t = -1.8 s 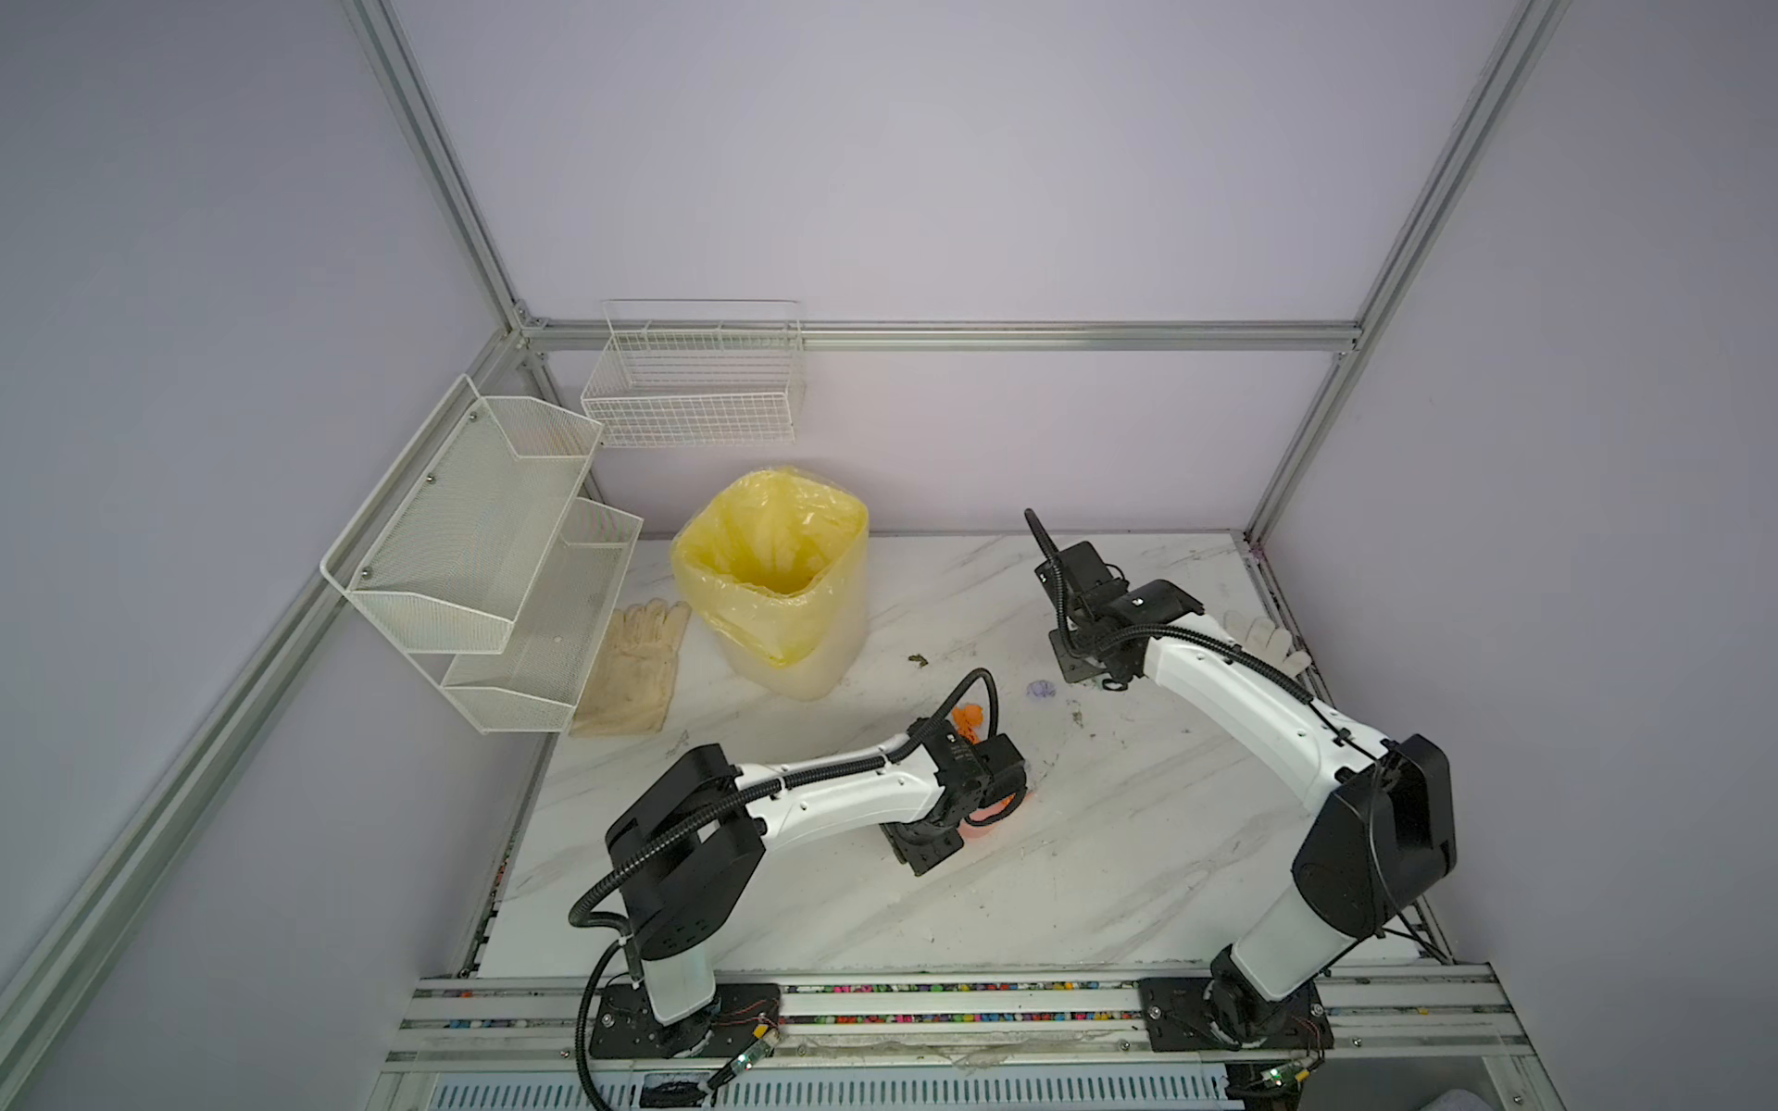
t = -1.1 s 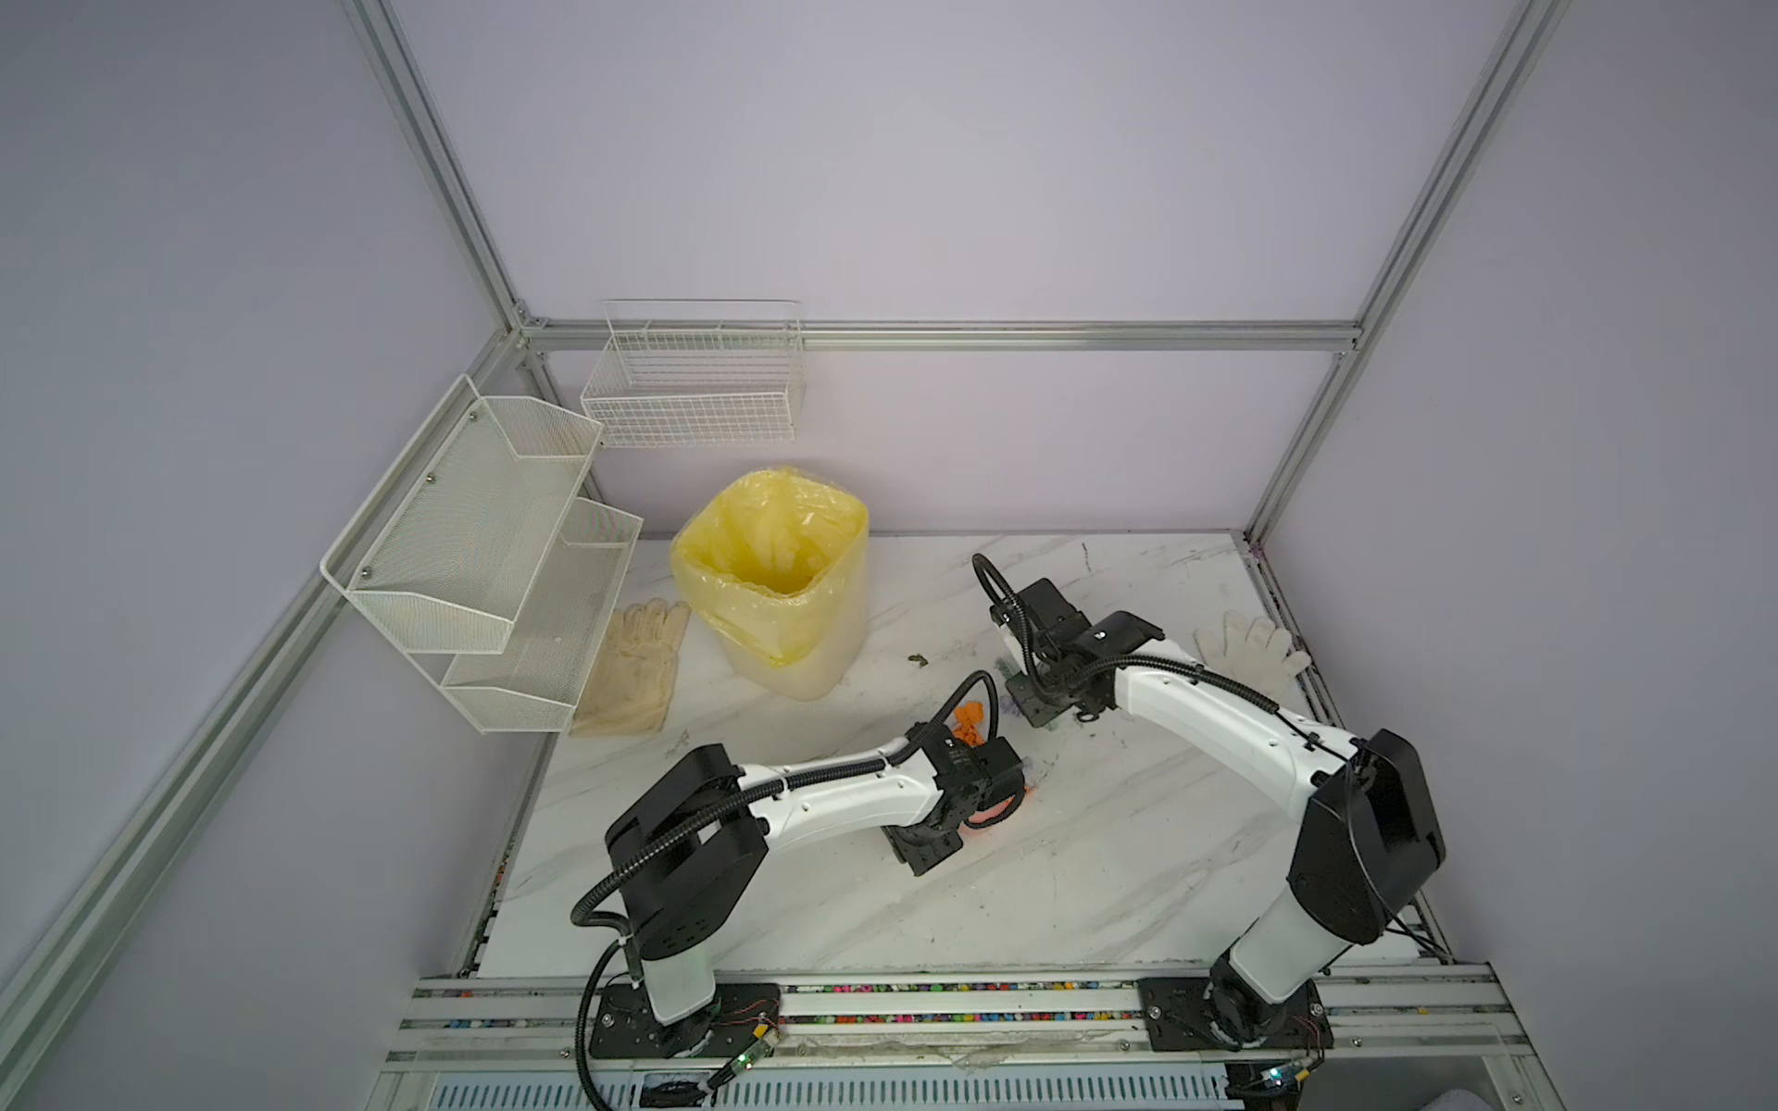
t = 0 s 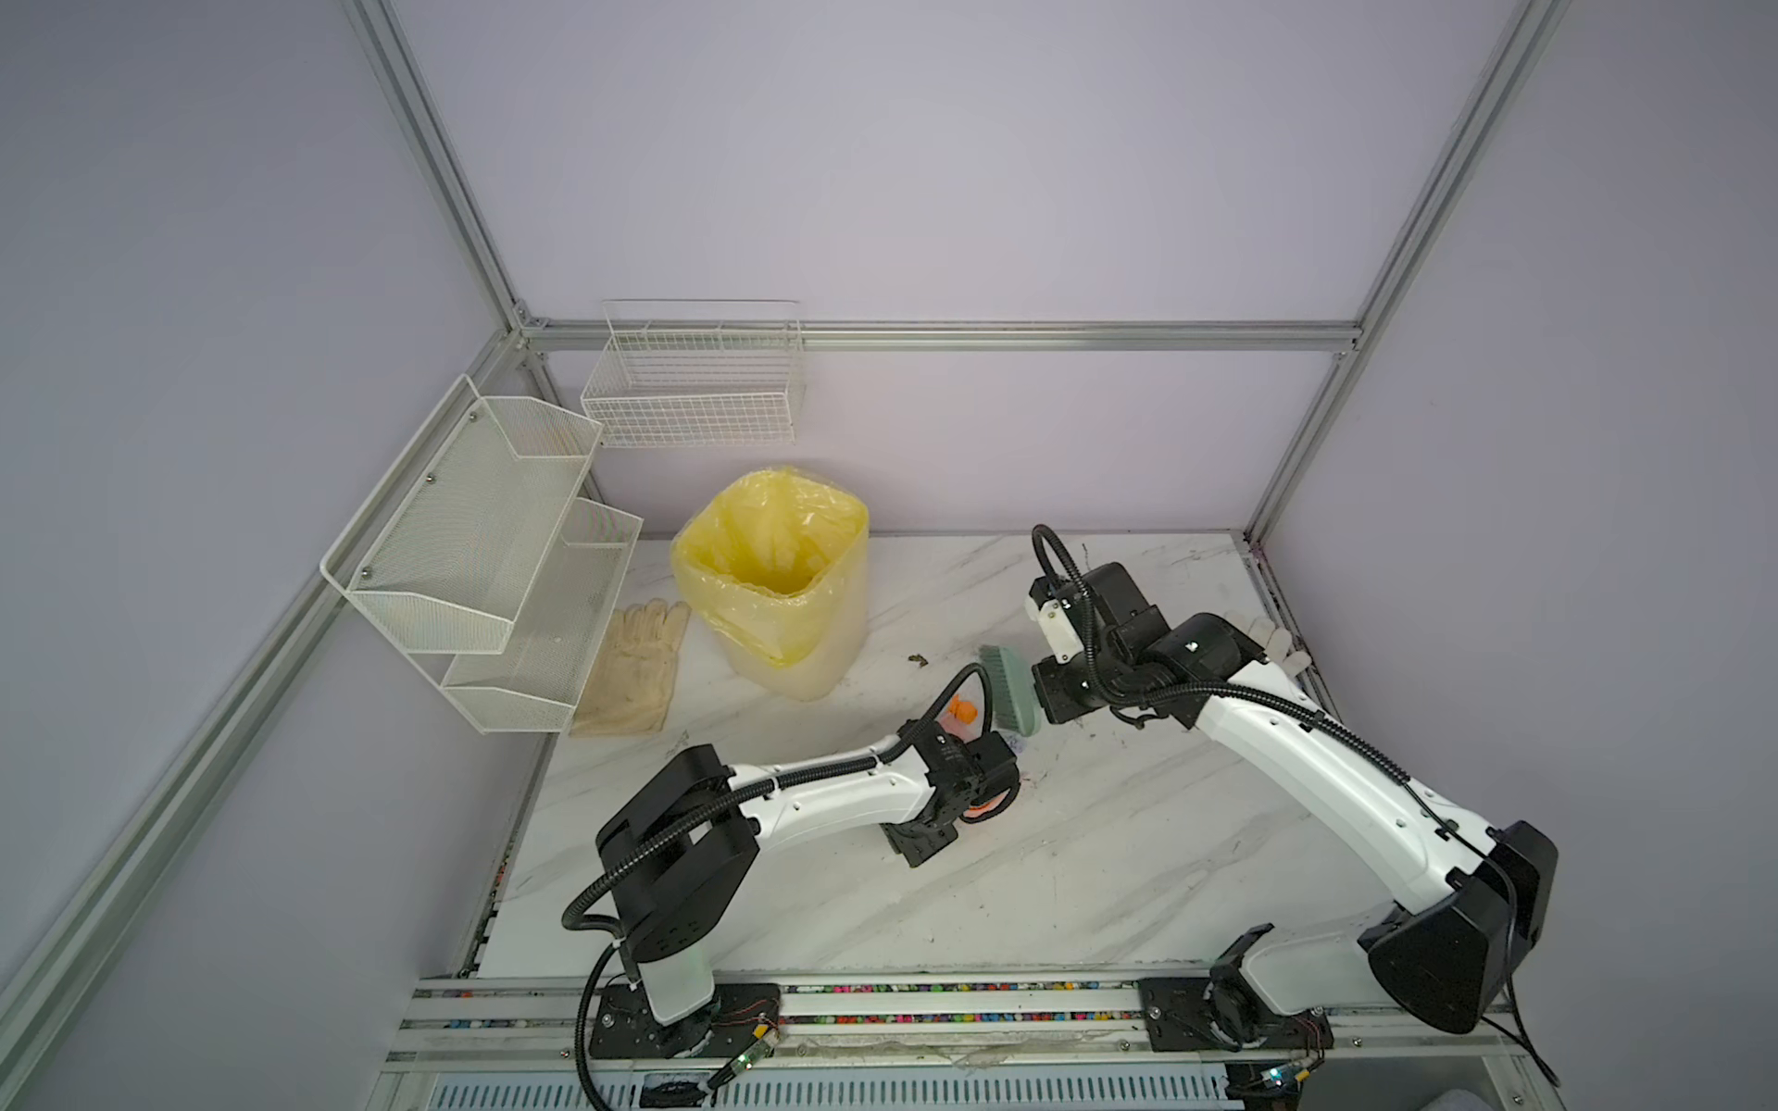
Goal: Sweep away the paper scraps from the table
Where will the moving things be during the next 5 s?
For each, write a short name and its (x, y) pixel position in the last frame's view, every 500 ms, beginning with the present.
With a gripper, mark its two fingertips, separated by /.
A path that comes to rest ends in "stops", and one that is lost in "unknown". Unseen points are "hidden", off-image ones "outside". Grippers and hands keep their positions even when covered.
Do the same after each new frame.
pink dustpan: (972, 755) (970, 750) (960, 738) (956, 702) (961, 636) (947, 572) (889, 508) (799, 478) (727, 486) stops
orange and purple paper scraps: hidden (944, 728) (937, 716) (933, 684) (939, 630) (920, 564) (853, 500) (756, 479) (703, 502) (701, 508) (720, 509)
robot's left gripper: (893, 816)/(900, 828) (891, 811)/(898, 823) (876, 810)/(883, 823) (876, 775)/(884, 787) (890, 707)/(898, 719) (876, 643)/(884, 655) (821, 577)/(831, 588) (744, 542)/(755, 551) (686, 575)/(696, 585) (664, 563)/(671, 574) (666, 551)/(670, 563)

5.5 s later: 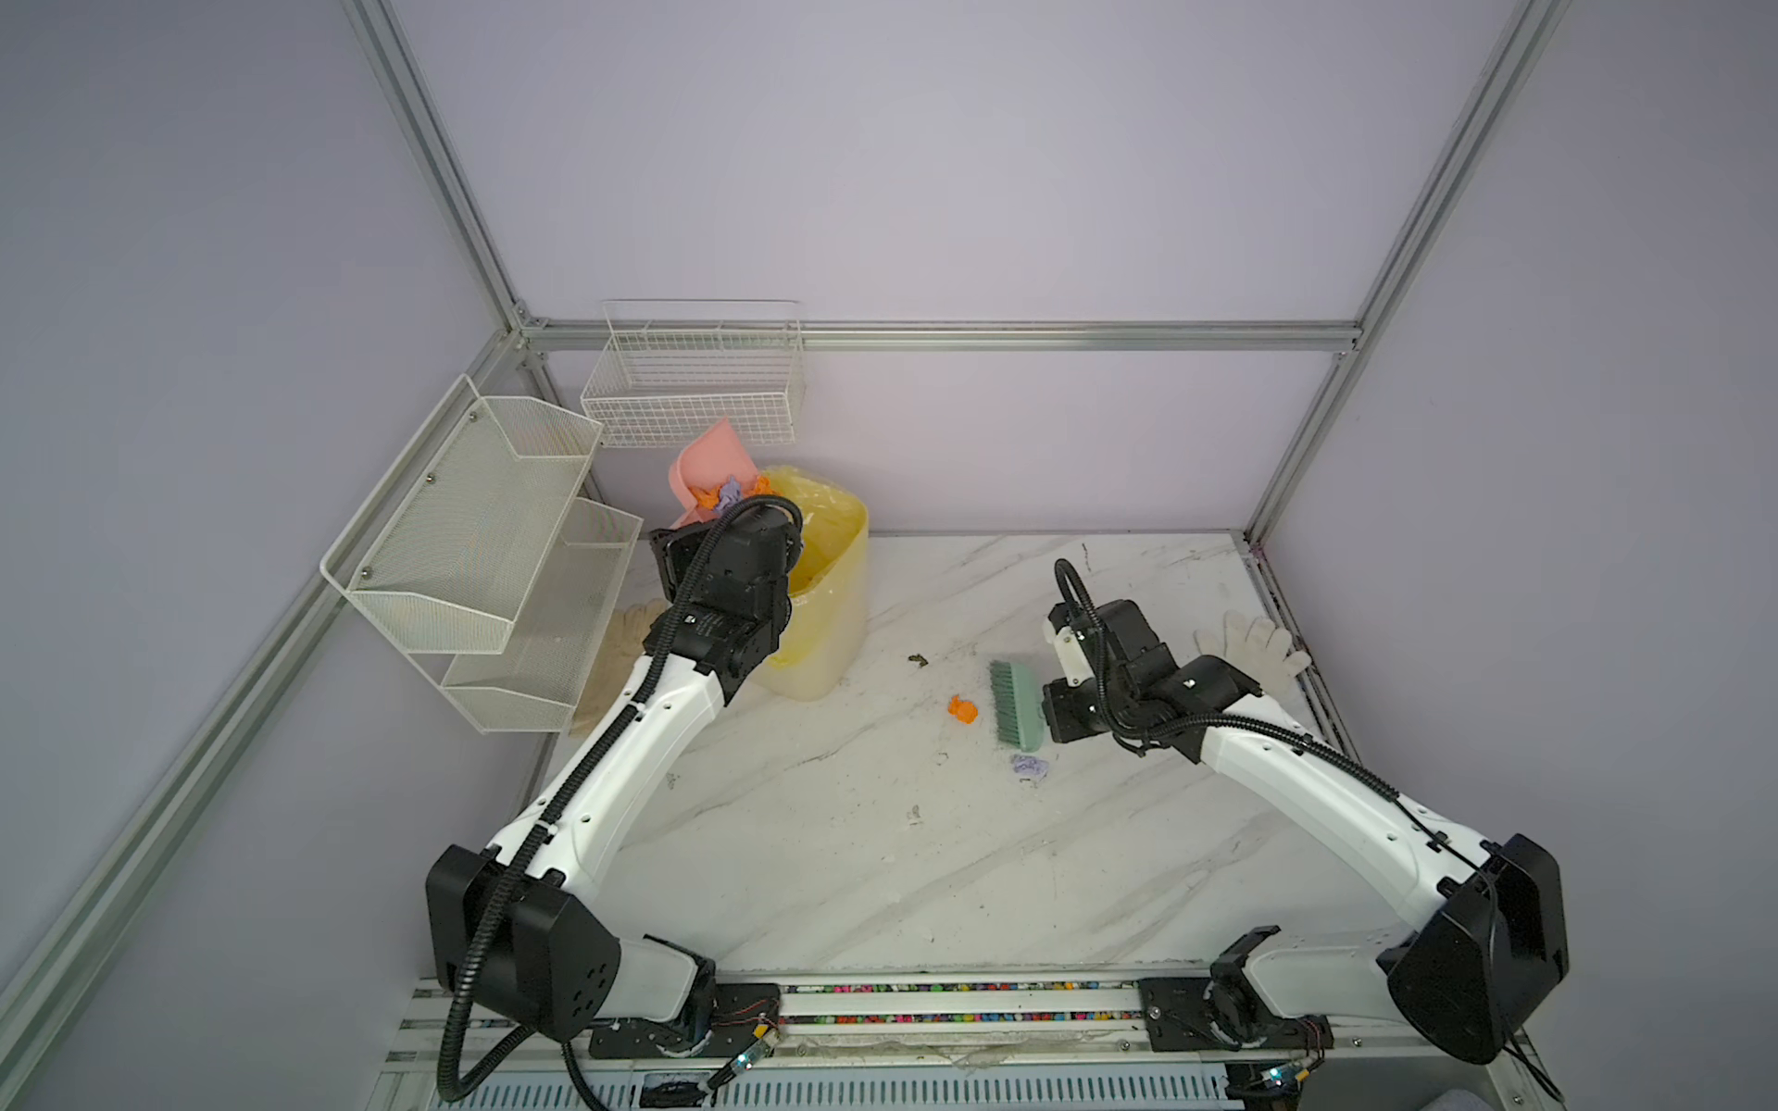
pink dustpan: (717, 478) (722, 506) (731, 517) (731, 504) (736, 514) (736, 531) (753, 512) (754, 474) (772, 443) (874, 535) (891, 635)
green hand brush: (1028, 705) (1025, 703) (1022, 711) (1020, 708) (1020, 705) (1019, 705) (1014, 699) (1011, 695) (1003, 690) (956, 678) (961, 688)
robot's left gripper: (658, 533)/(661, 545) (663, 556)/(665, 569) (674, 564)/(676, 577) (672, 549)/(674, 562) (677, 559)/(679, 572) (686, 582)/(687, 594) (696, 547)/(697, 559) (674, 528)/(676, 540) (693, 504)/(697, 517) (792, 597)/(797, 609) (825, 708)/(834, 718)
robot's right gripper: (1045, 708)/(1051, 706) (1045, 707)/(1051, 705) (1042, 715)/(1048, 713) (1040, 712)/(1046, 710) (1039, 711)/(1045, 709) (1040, 709)/(1046, 708) (1037, 705)/(1043, 704) (1038, 703)/(1044, 701) (1029, 697)/(1035, 696) (981, 679)/(986, 680) (980, 688)/(986, 690)

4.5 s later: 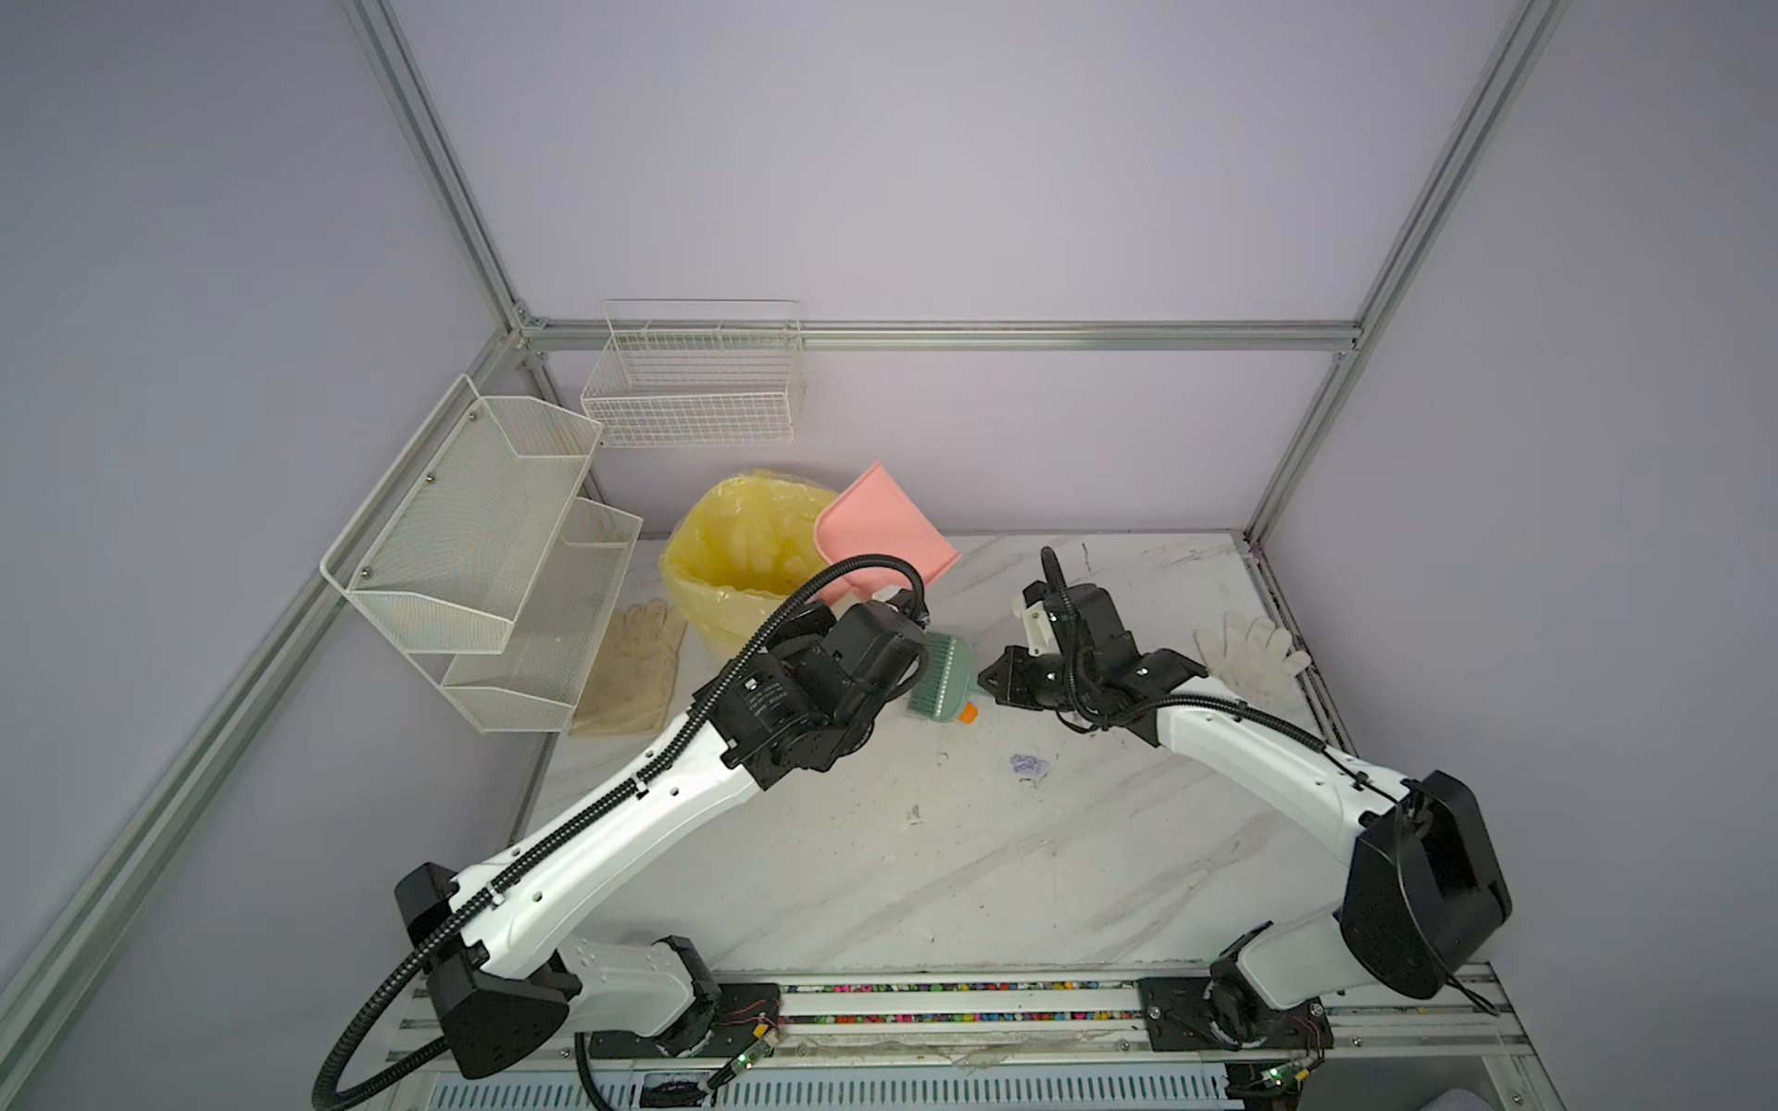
pink dustpan: (881, 542) (892, 642) (900, 696) (900, 716) (903, 727) (909, 737) (910, 741) (897, 739) (907, 742) (925, 753) (931, 764)
green hand brush: (953, 678) (961, 689) (986, 693) (993, 688) (974, 686) (1014, 705) (1038, 680) (1101, 634) (1115, 629) (1086, 686) (1080, 692)
orange paper scrap: (961, 708) (967, 714) hidden hidden hidden hidden hidden (1020, 719) stops
robot's left gripper: (796, 607)/(802, 619) (827, 714)/(836, 724) (842, 769)/(851, 778) (845, 786)/(855, 795) (851, 796)/(860, 804) (854, 802)/(863, 811) (855, 804)/(863, 813) (848, 798)/(854, 808) (853, 805)/(857, 815) stops
robot's right gripper: (979, 680)/(985, 681) (982, 691)/(987, 693) (1013, 699)/(1017, 702) (1015, 686)/(1020, 689) (994, 694)/(999, 697) (1041, 719)/(1046, 722) (1069, 687)/(1074, 690) (1117, 625)/(1124, 626) (1128, 645)/(1136, 644) (1096, 685)/(1103, 683) (1094, 689)/(1101, 687)

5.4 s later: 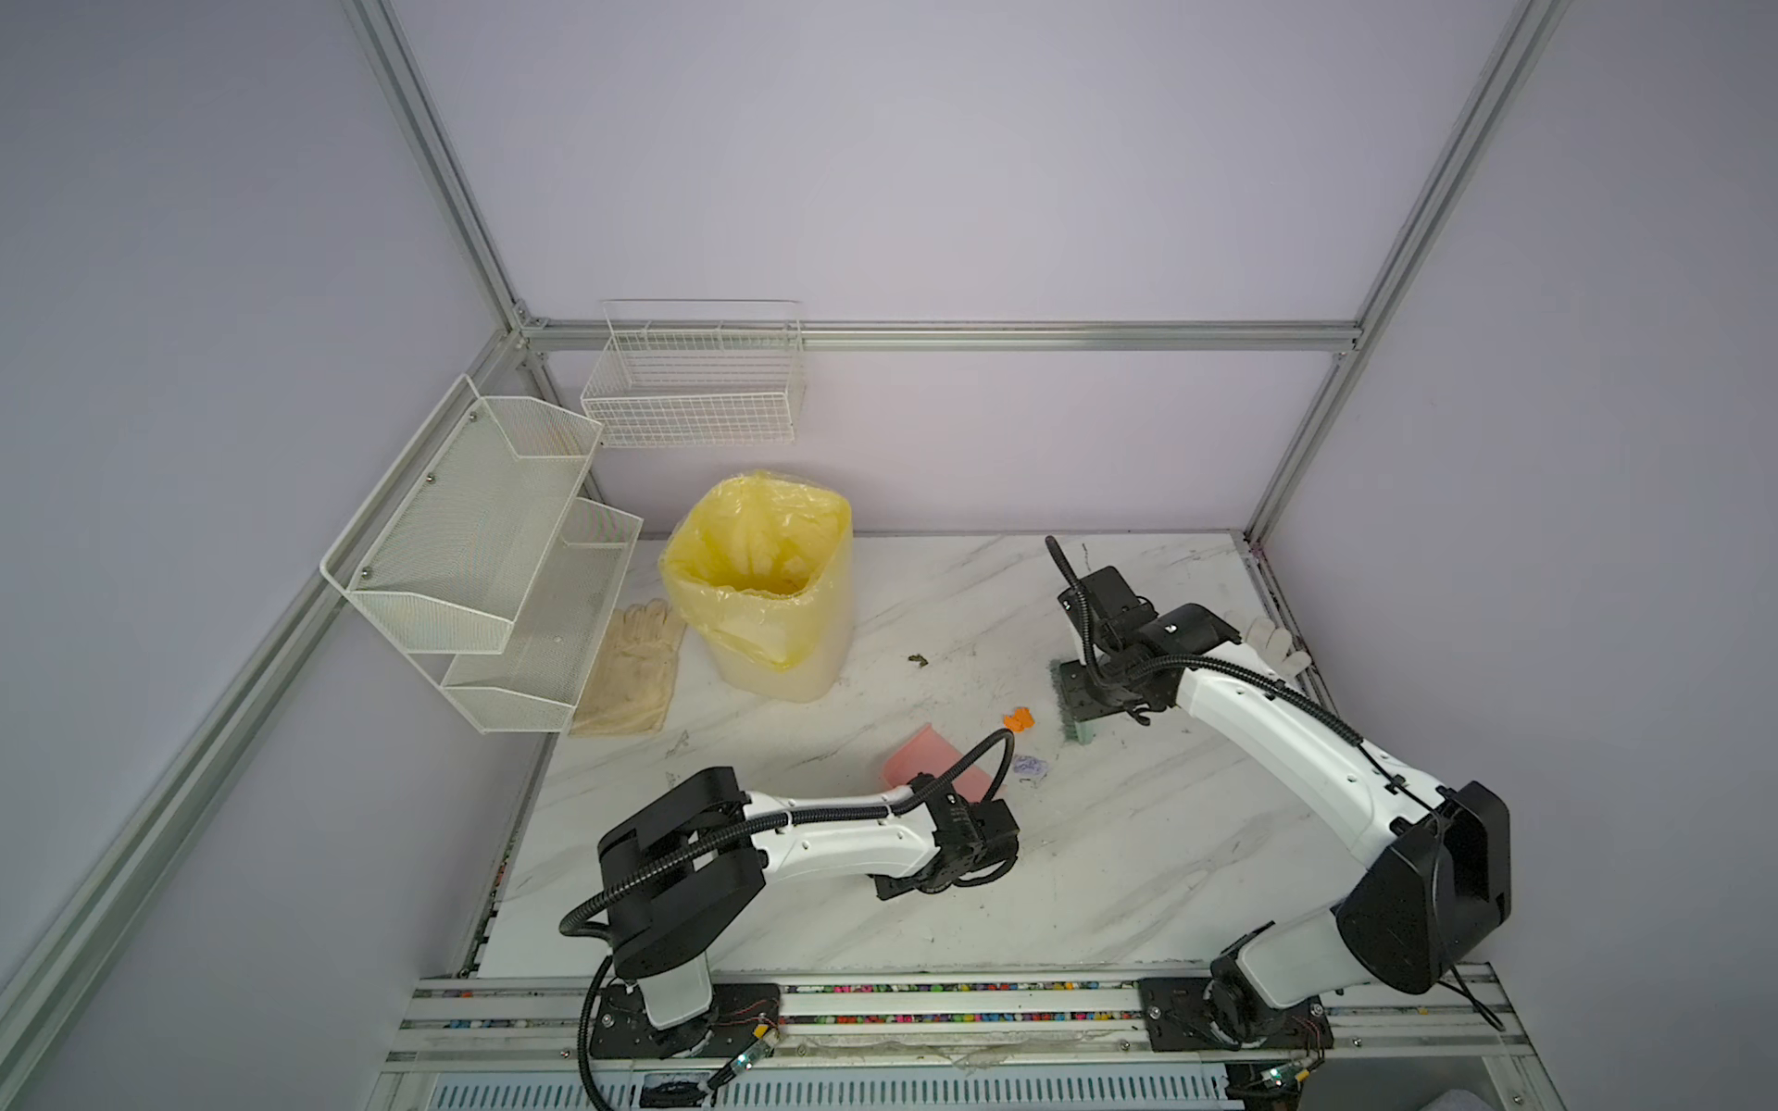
pink dustpan: (936, 772) (942, 774) (947, 776) (950, 778) (950, 776) (952, 775) (955, 780) (956, 778) (950, 764) (958, 727) (965, 691)
green hand brush: (1075, 697) (1054, 688) (1032, 678) (1022, 680) (1010, 700) (990, 719) (972, 741) (982, 720) (1031, 675) (1057, 665) (1084, 655)
orange paper scrap: (1020, 719) (1014, 722) (1009, 724) (1006, 725) (997, 730) (984, 744) (957, 773) (936, 783) (931, 772) (948, 737) (966, 701)
purple paper scrap: (1028, 767) (998, 768) (968, 769) (950, 769) (953, 769) (959, 769) hidden hidden hidden hidden (953, 714)
robot's left gripper: (867, 830)/(869, 841) (876, 838)/(878, 849) (881, 837)/(883, 849) (881, 837)/(883, 848) (885, 835)/(887, 846) (889, 833)/(891, 844) (889, 831)/(891, 842) (889, 828)/(891, 838) (885, 816)/(887, 827) (897, 779)/(900, 790) (902, 746)/(904, 756)
robot's right gripper: (1084, 696)/(1091, 694) (1050, 728)/(1056, 725) (1017, 719)/(1024, 717) (1035, 679)/(1042, 676) (1020, 689)/(1025, 686) (1002, 726)/(1007, 722) (993, 747)/(998, 743) (1000, 720)/(1006, 717) (1051, 681)/(1059, 679) (1094, 670)/(1101, 670) (1104, 665)/(1112, 665)

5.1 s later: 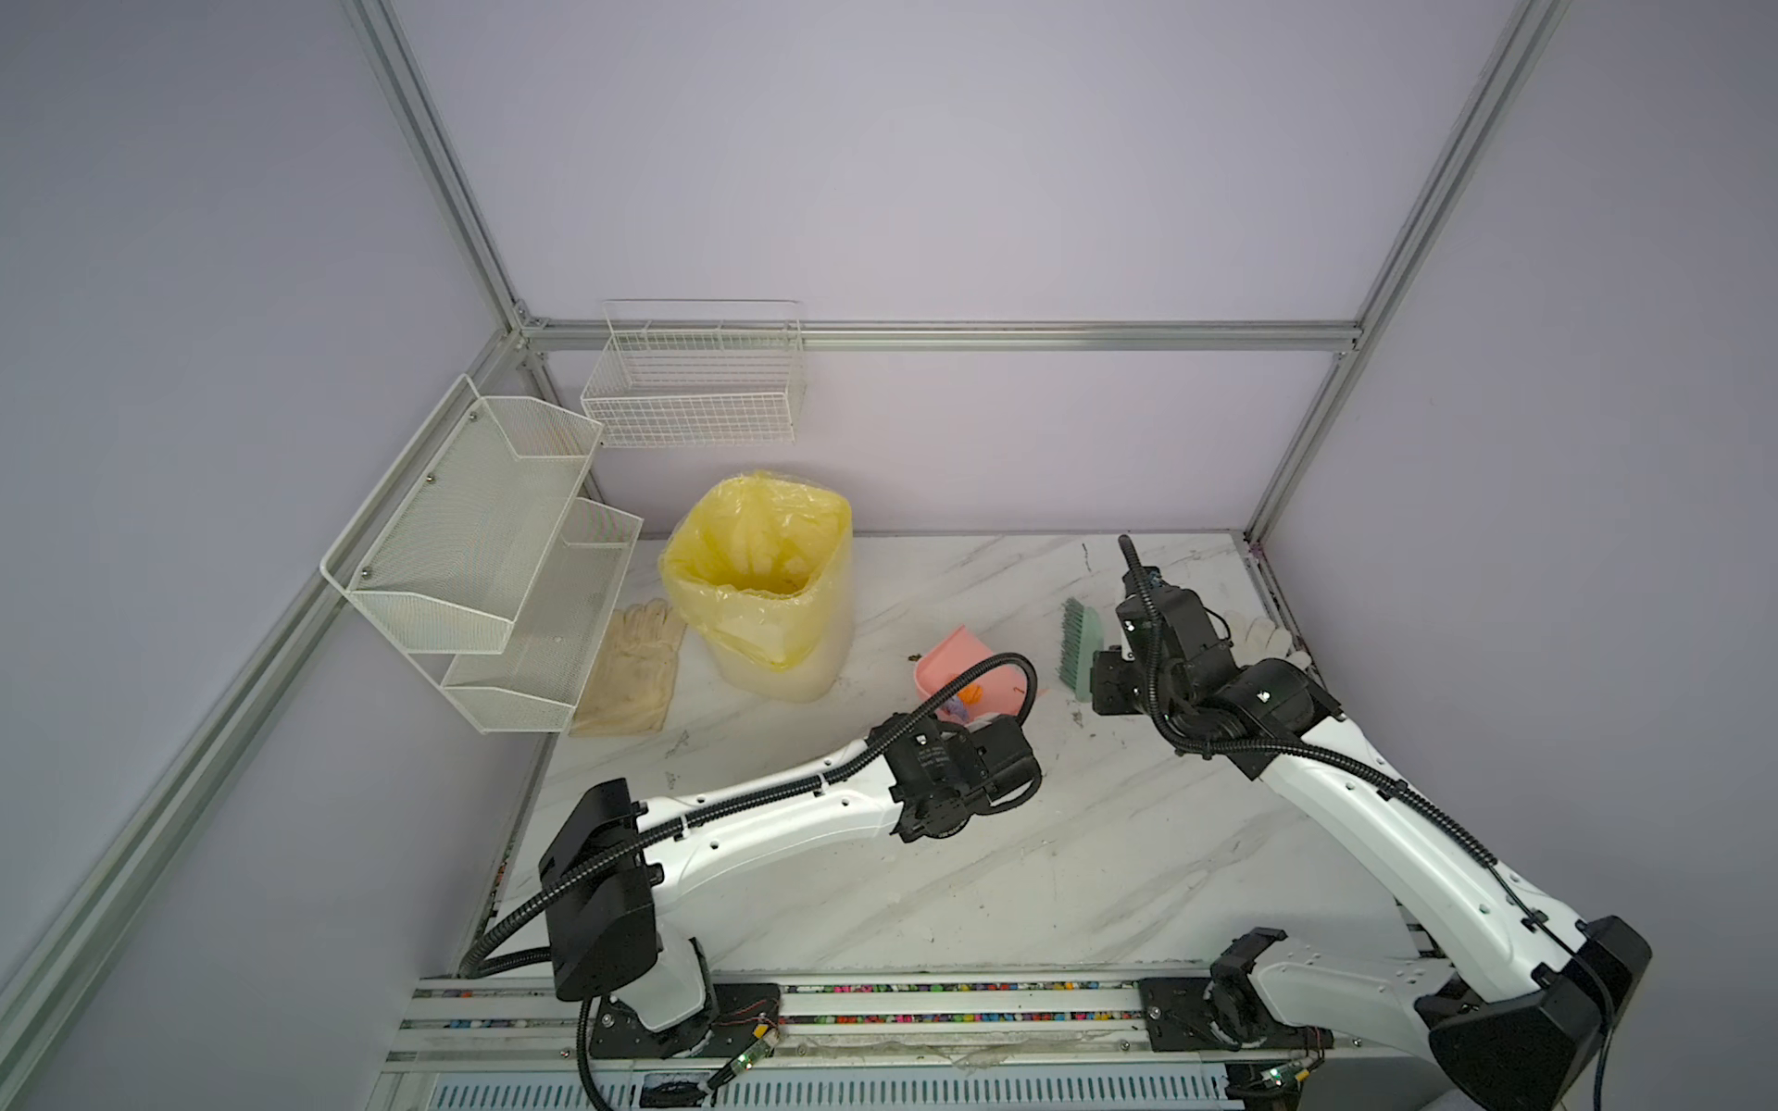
pink dustpan: (967, 683) (941, 624) (897, 561) (831, 518) (779, 490) (728, 537) (715, 559) (734, 571) (757, 531) (752, 535) (745, 552)
green hand brush: (1089, 653) (1087, 665) (1082, 675) (1074, 677) (1069, 672) (1068, 670) (1065, 669) (1060, 669) stops
orange paper scrap: (970, 694) (936, 627) (903, 575) hidden (787, 494) (705, 534) (684, 550) (702, 560) hidden hidden hidden
purple paper scrap: (953, 714) (923, 644) hidden hidden hidden hidden (700, 564) (711, 568) hidden hidden hidden
robot's left gripper: (904, 734)/(908, 744) (880, 673)/(883, 683) (850, 604)/(854, 614) (784, 564)/(791, 575) (732, 534)/(738, 543) (691, 580)/(695, 589) (708, 584)/(713, 593) (727, 585)/(728, 593) (750, 533)/(751, 541) (742, 543)/(743, 552) (730, 573)/(730, 581)

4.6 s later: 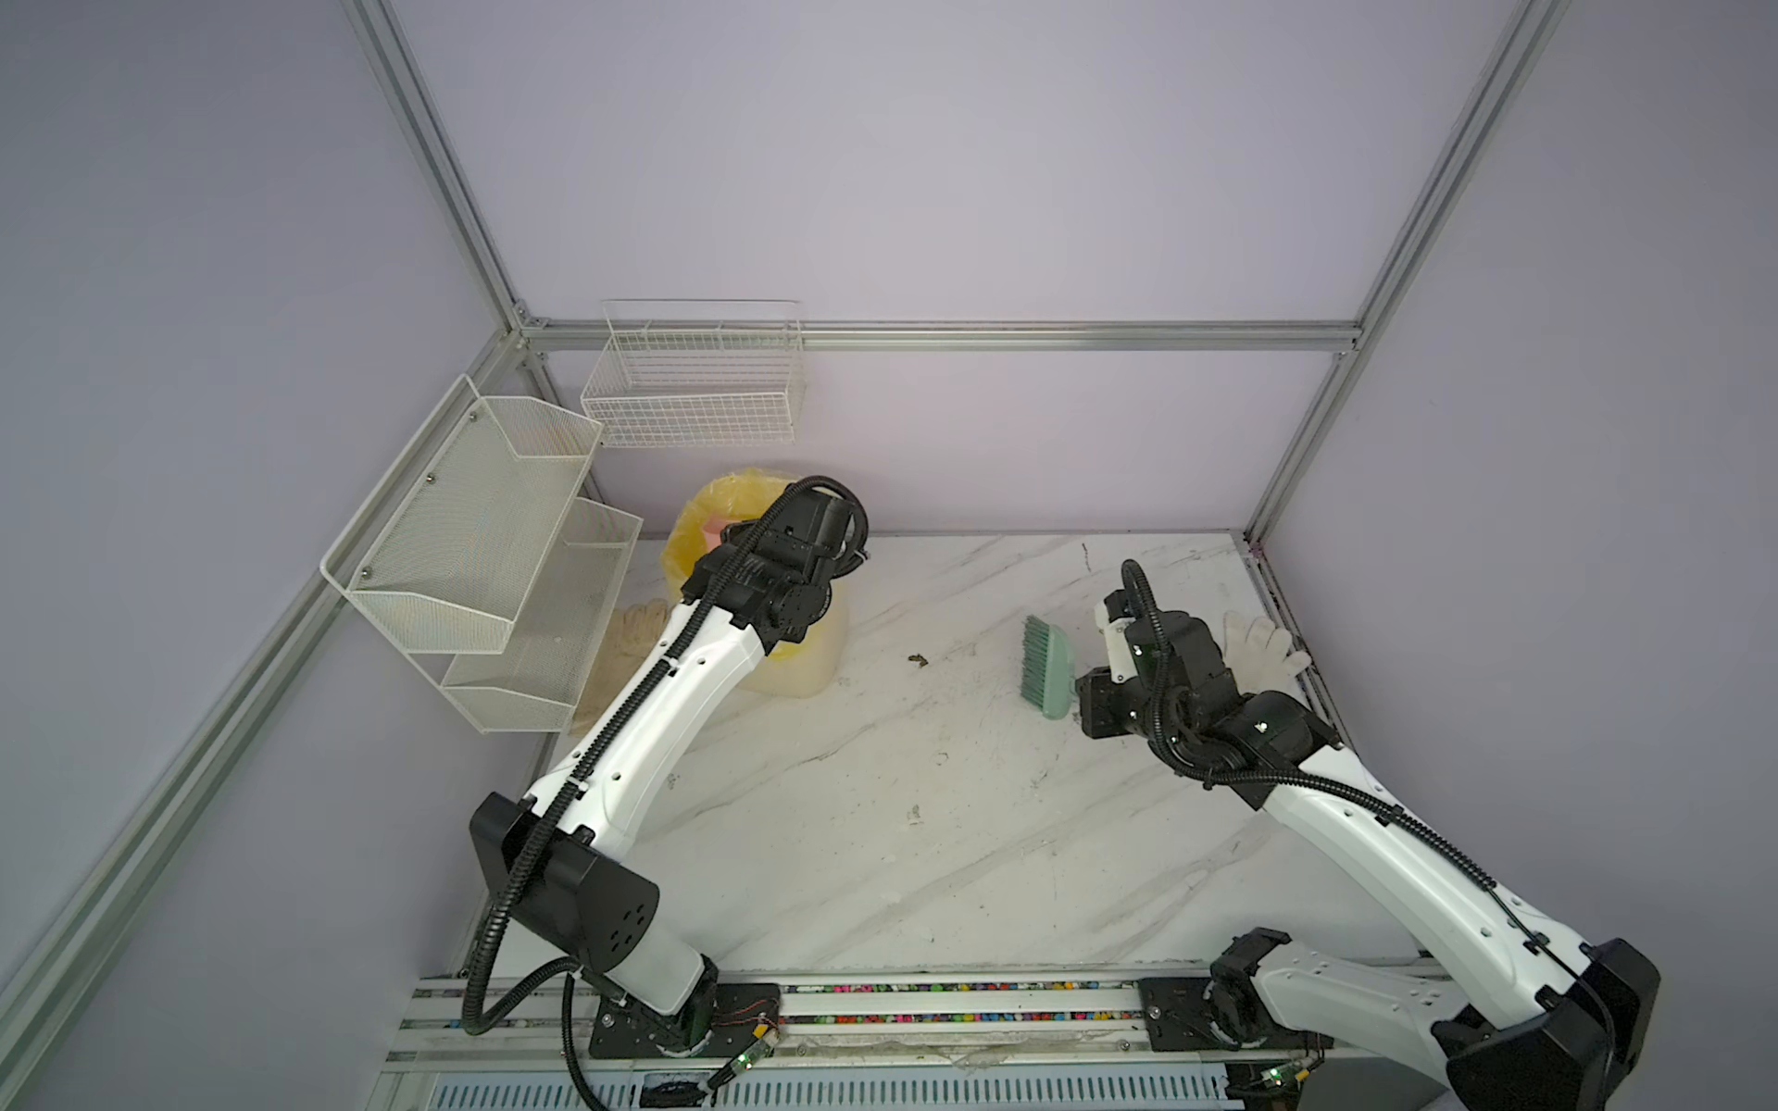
pink dustpan: (750, 539) (743, 555) (750, 528) (802, 505) (864, 539) (931, 603) (964, 692) (975, 697) stops
green hand brush: (1056, 669) (1049, 667) (1047, 669) (1049, 669) (1068, 654) (1095, 630) (1100, 619) (1100, 617) (1100, 622) (1071, 633) (1042, 644)
robot's left gripper: (739, 547)/(740, 555) (732, 573)/(733, 581) (737, 543)/(739, 551) (732, 521)/(735, 529) (838, 555)/(842, 563) (891, 631)/(895, 638) (943, 710)/(945, 716) (938, 718)/(948, 748) (932, 693)/(961, 755) (896, 673)/(947, 729) (816, 696)/(885, 733)
robot's right gripper: (1079, 685)/(1085, 684) (1072, 682)/(1079, 681) (1073, 685)/(1079, 685) (1073, 685)/(1079, 685) (1085, 667)/(1092, 667) (1115, 644)/(1122, 645) (1121, 634)/(1128, 635) (1125, 635)/(1132, 636) (1124, 638)/(1130, 639) (1109, 639)/(1116, 639) (1065, 666)/(1070, 667)

